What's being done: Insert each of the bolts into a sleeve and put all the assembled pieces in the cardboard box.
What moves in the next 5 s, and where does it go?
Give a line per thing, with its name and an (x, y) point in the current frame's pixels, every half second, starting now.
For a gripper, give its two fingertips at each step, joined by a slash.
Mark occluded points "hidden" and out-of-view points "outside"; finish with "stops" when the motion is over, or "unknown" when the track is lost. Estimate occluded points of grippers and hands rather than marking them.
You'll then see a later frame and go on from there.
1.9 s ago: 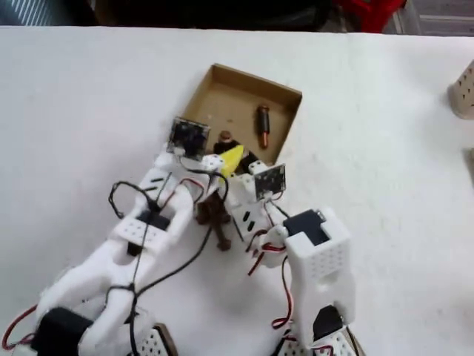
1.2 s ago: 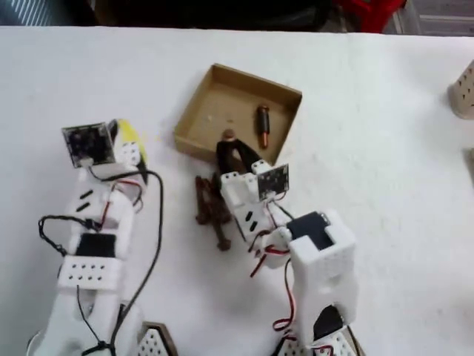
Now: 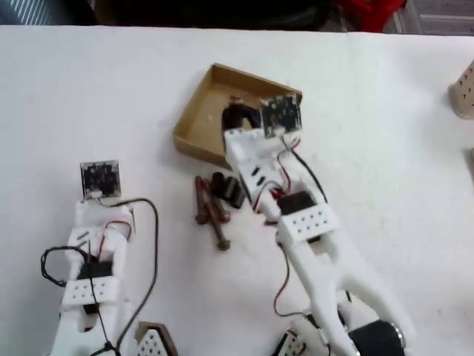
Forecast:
rusty bolt: (236, 105) (245, 116) (251, 125) (251, 124) hidden (251, 124) stops
black sleeve: (236, 110) hidden hidden hidden hidden (250, 116) stops
right gripper: (230, 108)/(242, 106) (238, 114)/(250, 112) (245, 118)/(257, 116) (244, 118)/(260, 115) (235, 132)/(253, 126) (221, 156)/(238, 149) (212, 176)/(229, 168) (211, 184)/(228, 177) (210, 188)/(226, 181) (212, 187)/(224, 182) (218, 183)/(230, 178)

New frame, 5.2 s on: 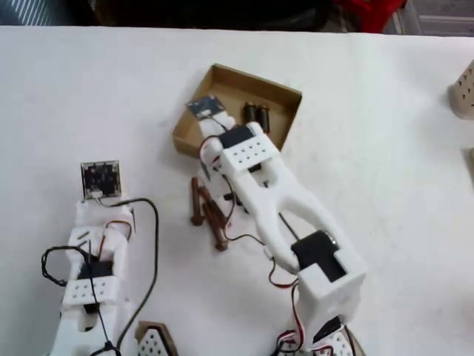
left gripper: (108, 194)/(117, 194) (108, 194)/(117, 194) (114, 197)/(124, 197) (130, 204)/(141, 206) (148, 209)/(159, 212) (170, 195)/(182, 202) (200, 194)/(207, 211) (209, 209)/(206, 236) (212, 204)/(208, 227) (216, 203)/(211, 222) (219, 202)/(215, 217)
right gripper: (221, 182)/(233, 177) (251, 187)/(263, 184) (289, 201)/(301, 199) (331, 216)/(342, 217) (364, 228)/(376, 231) stops

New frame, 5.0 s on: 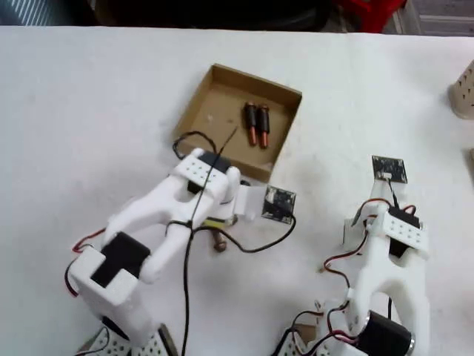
black sleeve: hidden hidden hidden hidden hidden hidden (238, 123) (213, 125) (210, 130) (224, 167) (236, 185)
left gripper: (219, 202)/(215, 217) (215, 197)/(214, 206) (182, 176)/(186, 183) (124, 155)/(133, 159) (105, 168)/(114, 171) (93, 176)/(103, 177) stops
right gripper: (366, 230)/(378, 233) (366, 230)/(378, 233) (366, 230)/(378, 233) (360, 224)/(371, 227) (328, 194)/(340, 195) (285, 160)/(297, 157) (232, 125)/(244, 121) (207, 126)/(219, 121) (202, 131)/(216, 125) (217, 166)/(230, 160) (227, 185)/(241, 179)

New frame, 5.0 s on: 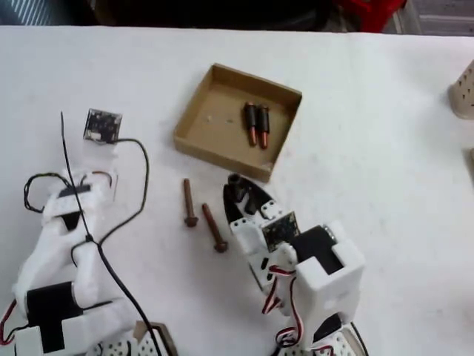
rusty bolt: hidden hidden (146, 119) (171, 115) (199, 131) (228, 146) (236, 157) (238, 167) (238, 165) (236, 159) (229, 158)
left gripper: (93, 176)/(103, 177) (118, 143)/(127, 145) (142, 118)/(152, 120) (167, 111)/(178, 114) (196, 127)/(208, 129) (224, 143)/(237, 145) (232, 154)/(245, 157) (236, 165)/(247, 168) (234, 161)/(247, 164) (232, 154)/(245, 157) (225, 154)/(238, 157)

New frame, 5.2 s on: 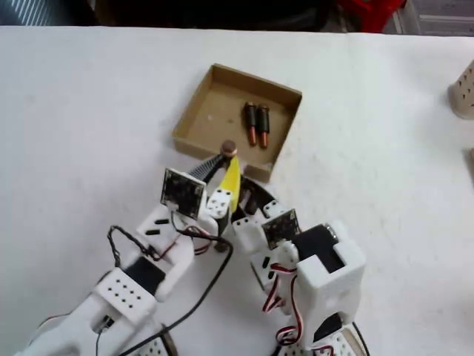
black sleeve: hidden hidden hidden hidden (245, 177) (245, 177) (245, 177) (236, 183) (227, 189) (218, 193) (200, 192)
rusty bolt: (227, 158) (228, 157) (230, 155) (232, 154) (233, 155) (234, 158) (205, 145) (204, 157) (203, 169) (195, 173) (185, 125)
left gripper: (223, 154)/(236, 156) (225, 153)/(238, 156) (227, 152)/(240, 155) (229, 151)/(242, 154) (229, 152)/(242, 154) (230, 154)/(243, 158) (201, 139)/(213, 143) (199, 151)/(212, 156) (198, 163)/(210, 168) (190, 167)/(202, 172) (179, 122)/(193, 124)
right gripper: (231, 183)/(245, 178) (232, 182)/(246, 177) (233, 181)/(247, 177) (234, 180)/(248, 176) (238, 176)/(252, 171) (238, 176)/(252, 171) (237, 176)/(251, 171) (228, 182)/(242, 176) (219, 187)/(233, 181) (210, 192)/(224, 185) (193, 192)/(205, 182)

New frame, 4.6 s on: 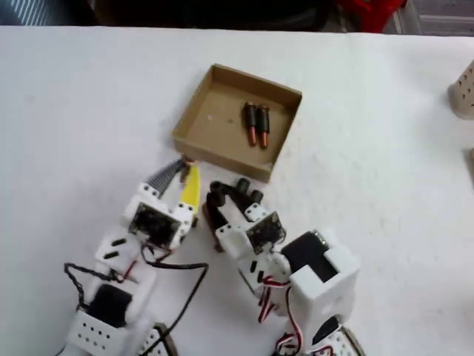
black sleeve: (217, 193) (196, 191) (183, 191) hidden hidden hidden hidden hidden hidden (196, 197) (197, 197)
rusty bolt: (187, 168) (184, 114) (175, 97) (165, 135) (172, 166) (181, 175) (185, 178) (188, 181) (191, 184) (195, 187) (197, 192)
left gripper: (183, 161)/(196, 165) (178, 112)/(193, 114) (169, 99)/(185, 98) (162, 137)/(175, 135) (167, 168)/(181, 167) (175, 176)/(188, 177) (179, 178)/(192, 179) (182, 179)/(196, 181) (185, 179)/(200, 183) (188, 180)/(204, 185) (178, 178)/(216, 189)
right gripper: (209, 193)/(222, 185) (188, 191)/(201, 182) (176, 191)/(188, 180) (175, 197)/(187, 186) (177, 208)/(189, 197) (184, 209)/(196, 199) (188, 205)/(201, 195) (189, 202)/(202, 191) (189, 199)/(203, 189) stops

